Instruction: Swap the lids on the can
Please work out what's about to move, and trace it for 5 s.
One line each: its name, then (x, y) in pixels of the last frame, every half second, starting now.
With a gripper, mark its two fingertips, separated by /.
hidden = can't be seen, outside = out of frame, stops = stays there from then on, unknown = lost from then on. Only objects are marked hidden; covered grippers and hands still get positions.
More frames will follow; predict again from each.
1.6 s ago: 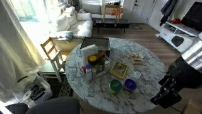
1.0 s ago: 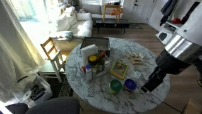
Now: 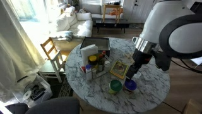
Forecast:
green lid: (116, 85) (116, 85) (116, 85) (116, 86) (115, 86) (115, 82) (116, 74) (118, 71) (121, 69) (121, 69) (123, 70)
gripper: (134, 73)/(128, 81) (128, 76)/(123, 81) (122, 76)/(119, 80) (120, 81)/(118, 83) (118, 82)/(118, 83) (118, 78)/(118, 78) (120, 70)/(120, 70) (122, 67)/(122, 67) (125, 67)/(125, 67) (125, 67)/(125, 67) (128, 68)/(126, 68)

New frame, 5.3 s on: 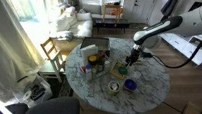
blue lid: (130, 85) (130, 85) (130, 85) (130, 85) (130, 85) (130, 83) (129, 80) (127, 78) (120, 85) (117, 84) (115, 84)
gripper: (130, 66)/(126, 67) (136, 70)/(131, 69) (138, 80)/(136, 77) (136, 82)/(134, 80) (133, 83)/(132, 82) (132, 80)/(132, 80) (132, 77)/(132, 77) (129, 75)/(130, 75) (122, 81)/(122, 81) (118, 79)/(118, 79) (117, 80)/(117, 80)

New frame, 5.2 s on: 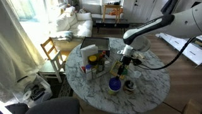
gripper: (117, 80)/(117, 80) (117, 81)/(117, 81) (117, 82)/(117, 82) (117, 82)/(117, 82) (117, 82)/(117, 82) (118, 81)/(117, 81) (121, 74)/(119, 73) (130, 68)/(125, 67) (131, 73)/(124, 69) stops

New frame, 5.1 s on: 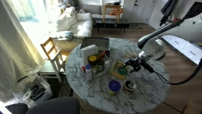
green lid: (123, 71) (123, 71) (121, 71) (122, 71) (122, 67) (124, 68) (128, 75) (131, 81) (132, 83) (131, 84) (131, 84)
gripper: (130, 73)/(123, 68) (128, 74)/(123, 71) (126, 74)/(125, 73) (126, 73)/(126, 72) (128, 68)/(127, 67) (130, 69)/(130, 68) (136, 77)/(136, 77) (137, 79)/(137, 79) (136, 81)/(135, 81) stops

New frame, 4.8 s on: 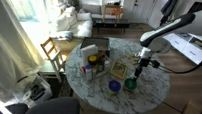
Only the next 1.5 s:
gripper: (135, 81)/(135, 82) (135, 80)/(134, 81) (135, 73)/(133, 74) (139, 59)/(137, 60)

